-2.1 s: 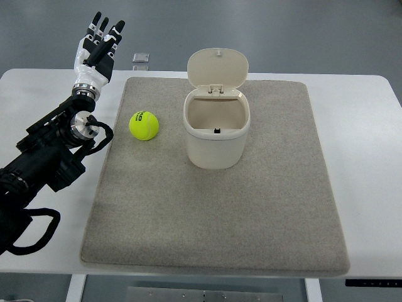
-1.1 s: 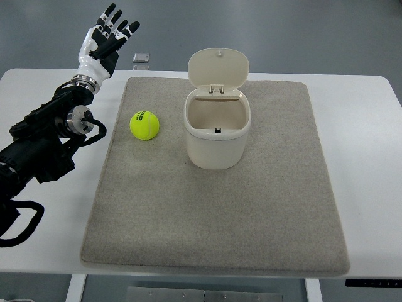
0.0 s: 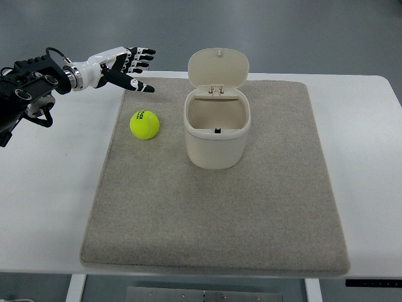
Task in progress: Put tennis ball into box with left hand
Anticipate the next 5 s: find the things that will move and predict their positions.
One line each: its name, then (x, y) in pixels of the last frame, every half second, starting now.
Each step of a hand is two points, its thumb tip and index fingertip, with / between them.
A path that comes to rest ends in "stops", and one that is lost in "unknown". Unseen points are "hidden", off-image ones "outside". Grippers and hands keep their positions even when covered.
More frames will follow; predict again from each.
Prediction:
yellow tennis ball: (144, 125) (144, 125) (144, 125) (144, 125) (144, 125) (144, 125) (145, 125) (145, 124) (145, 123) (150, 120) (156, 113)
left robot hand: (153, 90)/(155, 52) (146, 104)/(156, 66) (143, 113)/(158, 77) (139, 123)/(160, 88) (136, 131)/(162, 98) (137, 135)/(163, 102) (142, 140)/(168, 108) (143, 140)/(168, 109) (141, 140)/(166, 110) (146, 136)/(167, 112) (154, 129)/(170, 107)

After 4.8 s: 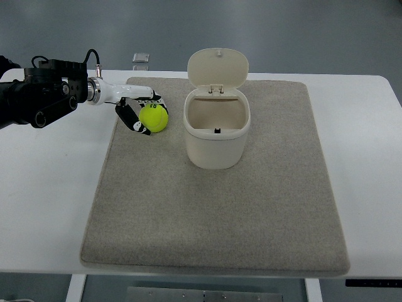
yellow tennis ball: (153, 118) (159, 106) (128, 81) (121, 56) (144, 66) (170, 76) (197, 86) (216, 92) (213, 94) (210, 104) (203, 126)
left robot hand: (150, 133)/(168, 113) (161, 122)/(173, 99) (133, 96)/(142, 71) (124, 75)/(140, 44) (145, 87)/(166, 53) (172, 97)/(192, 64) (198, 107)/(218, 74) (219, 112)/(236, 81) (216, 112)/(232, 80) (215, 113)/(233, 75) (217, 112)/(236, 69)

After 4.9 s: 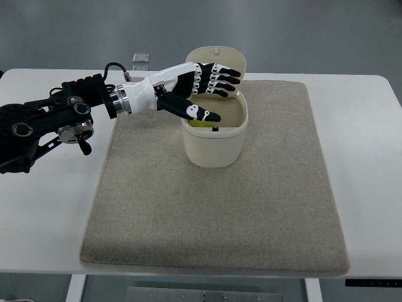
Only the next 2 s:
left robot hand: (220, 118)/(240, 74) (203, 85)/(219, 43) (183, 52)/(192, 15) (149, 25)/(142, 1) (138, 25)/(119, 6)

